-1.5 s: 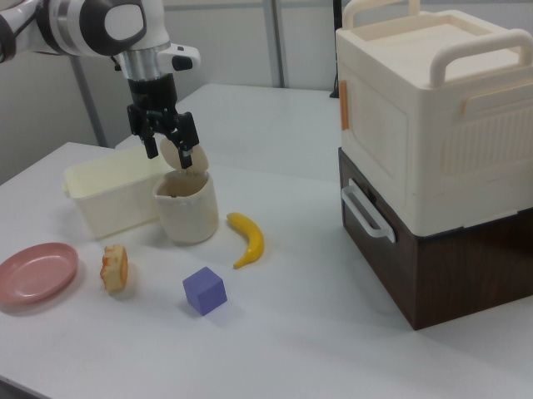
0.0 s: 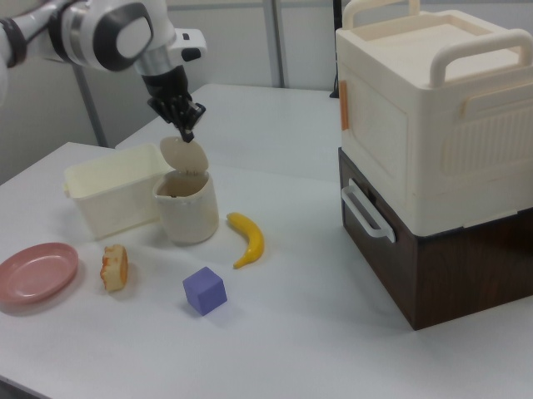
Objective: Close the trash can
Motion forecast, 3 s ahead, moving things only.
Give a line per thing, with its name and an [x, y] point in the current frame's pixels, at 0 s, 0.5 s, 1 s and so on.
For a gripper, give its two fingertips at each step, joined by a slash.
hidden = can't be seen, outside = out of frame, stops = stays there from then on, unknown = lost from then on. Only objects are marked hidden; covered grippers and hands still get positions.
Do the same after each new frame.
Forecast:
gripper: [192, 140]/[191, 140] [204, 119]/[204, 119] [188, 143]/[188, 143] [176, 162]/[176, 162] [179, 184]/[179, 184] [174, 186]/[174, 186] [180, 179]/[178, 179]

